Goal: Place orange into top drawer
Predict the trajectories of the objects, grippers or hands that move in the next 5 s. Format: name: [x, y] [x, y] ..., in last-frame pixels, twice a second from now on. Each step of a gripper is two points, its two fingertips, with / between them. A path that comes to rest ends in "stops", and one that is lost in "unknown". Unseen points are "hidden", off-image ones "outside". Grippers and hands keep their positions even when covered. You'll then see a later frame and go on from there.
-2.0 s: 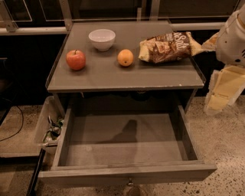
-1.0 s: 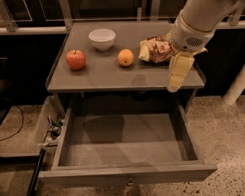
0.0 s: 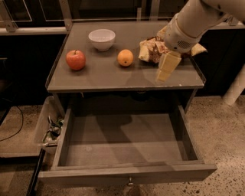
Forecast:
robot gripper: [160, 82]/[158, 34] [151, 79]/[152, 34] [143, 76]/[147, 34] [136, 74]/[143, 35] [130, 73]/[138, 37] [126, 75]/[134, 42] [121, 75]/[128, 44] [120, 71]/[124, 50] [119, 69]/[123, 53] stops

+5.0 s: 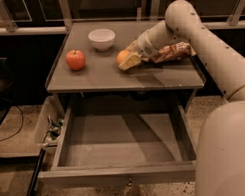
orange: [125, 59] [136, 61] [148, 63] [160, 90] [162, 107] [156, 119] [150, 131] [144, 133] [140, 132] stops
robot gripper: [121, 67]/[124, 52] [132, 71]/[136, 52] [143, 75]/[148, 52] [154, 103]/[159, 79] [156, 120]/[161, 96] [150, 130]/[155, 109] [144, 140]/[149, 122] [139, 142]/[145, 123] [135, 142]/[141, 123] stops

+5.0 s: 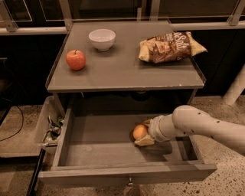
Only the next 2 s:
orange: [141, 132] [145, 134] [146, 134] [145, 134] [144, 134]
robot gripper: [136, 143]/[143, 123] [138, 150]/[148, 116] [148, 149]/[158, 109] [163, 146]/[172, 102] [177, 142]/[186, 95]

